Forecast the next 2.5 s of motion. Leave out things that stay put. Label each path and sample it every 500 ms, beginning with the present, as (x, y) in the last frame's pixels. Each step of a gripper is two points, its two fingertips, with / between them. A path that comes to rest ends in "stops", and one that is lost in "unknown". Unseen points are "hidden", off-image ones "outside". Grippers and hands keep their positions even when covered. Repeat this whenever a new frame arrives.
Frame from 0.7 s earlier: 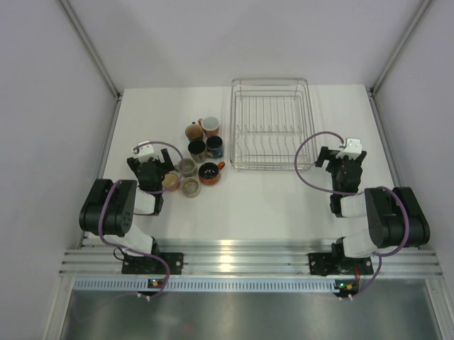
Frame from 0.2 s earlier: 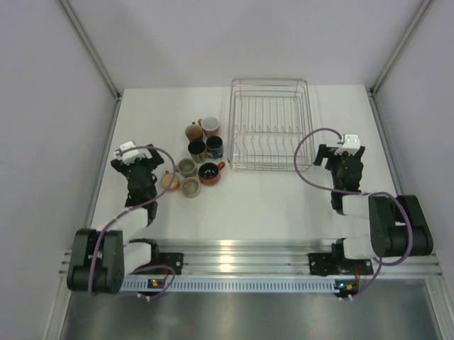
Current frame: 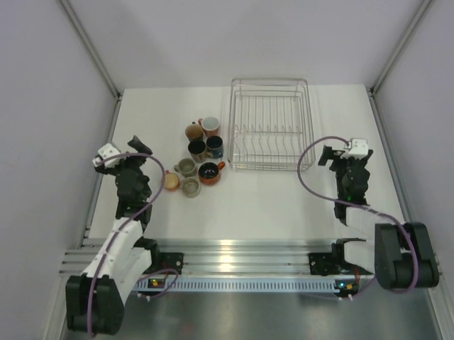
robot's left gripper: (113, 152)/(134, 137) (108, 77)/(133, 62) (151, 110)/(164, 109) (153, 102)/(180, 103) (160, 105)/(185, 106) (163, 105)/(188, 107)
robot's right gripper: (325, 146)/(352, 147) (360, 104)/(391, 115) (340, 118)/(350, 120) (322, 124)/(346, 124) (318, 127)/(344, 127) (318, 128)/(343, 127)

